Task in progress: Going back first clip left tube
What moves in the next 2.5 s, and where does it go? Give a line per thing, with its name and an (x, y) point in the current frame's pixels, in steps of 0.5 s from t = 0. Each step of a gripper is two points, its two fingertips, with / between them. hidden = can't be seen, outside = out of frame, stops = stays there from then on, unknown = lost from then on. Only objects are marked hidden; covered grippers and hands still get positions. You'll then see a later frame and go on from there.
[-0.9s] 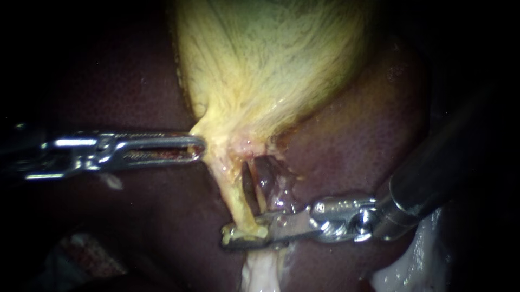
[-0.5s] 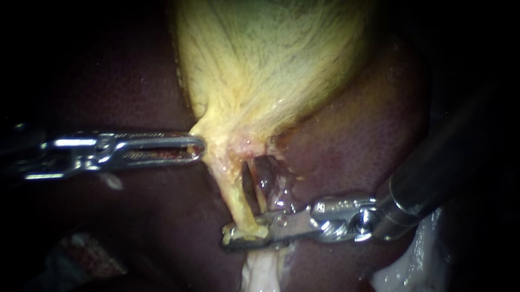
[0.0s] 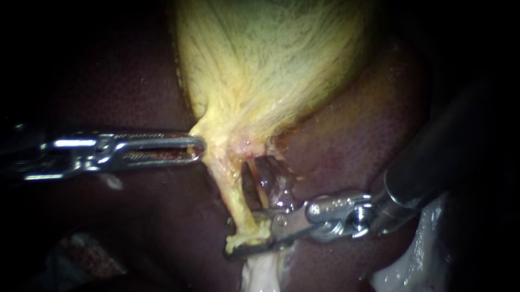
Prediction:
translucent surgical clip: (248, 240) (247, 233) (246, 225) (246, 221) (248, 221) (250, 221)
left gripper: (205, 148)/(201, 142) (204, 149)/(201, 142) (204, 149)/(201, 143) (204, 146)/(200, 140) (207, 142)/(204, 136) (214, 142)/(210, 136)
right gripper: (228, 228)/(226, 255) (246, 209)/(243, 246) (263, 191)/(260, 236) (291, 173)/(289, 225) (315, 163)/(314, 217) (319, 162)/(318, 218)

